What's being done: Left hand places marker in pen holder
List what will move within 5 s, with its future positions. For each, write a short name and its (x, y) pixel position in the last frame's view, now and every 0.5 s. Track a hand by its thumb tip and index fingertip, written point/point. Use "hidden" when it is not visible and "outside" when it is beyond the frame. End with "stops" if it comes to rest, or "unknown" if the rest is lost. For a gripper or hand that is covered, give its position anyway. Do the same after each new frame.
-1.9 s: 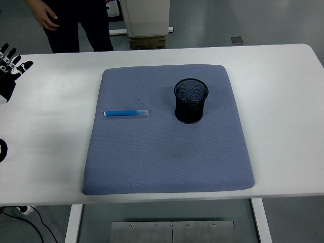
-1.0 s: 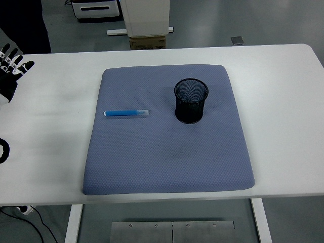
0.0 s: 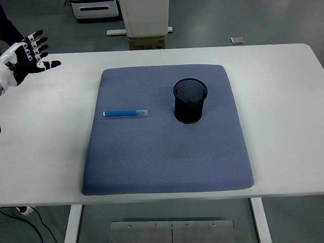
black and white robot hand: (60, 63)/(43, 31) (87, 90)/(87, 52) (117, 102)/(127, 64) (109, 117)/(130, 83) (112, 124)/(138, 93) (113, 129)/(141, 100) (117, 131)/(146, 104) (115, 132)/(146, 106) (114, 133)/(146, 108) (117, 132)/(147, 109) (121, 127)/(143, 112)

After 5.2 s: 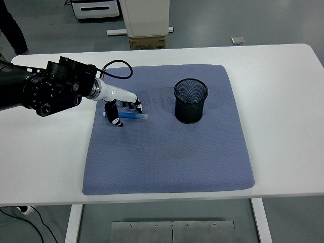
blue marker: (126, 115) (126, 115) (126, 115) (126, 115) (127, 116) (126, 116) (128, 113) (142, 98) (167, 80) (192, 73) (204, 77)
black and white robot hand: (123, 125)/(141, 113) (124, 120)/(139, 113) (124, 117)/(138, 112) (126, 119)/(137, 114) (123, 118)/(133, 117) (123, 118)/(132, 118) (125, 115)/(134, 114) (139, 101)/(148, 99) (164, 82)/(173, 78) (188, 76)/(198, 68) (199, 80)/(208, 70)

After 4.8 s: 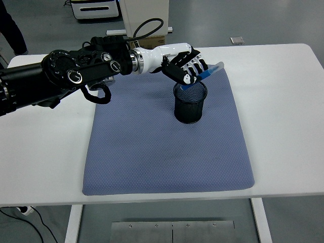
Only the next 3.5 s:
blue marker: (202, 76) (206, 79) (194, 101) stops
black and white robot hand: (198, 79)/(207, 69) (201, 82)/(210, 71) (197, 84)/(211, 67) (189, 68)/(194, 27) (134, 69)/(130, 31) (87, 63)/(69, 31) (56, 76)/(35, 55) (38, 75)/(15, 59)

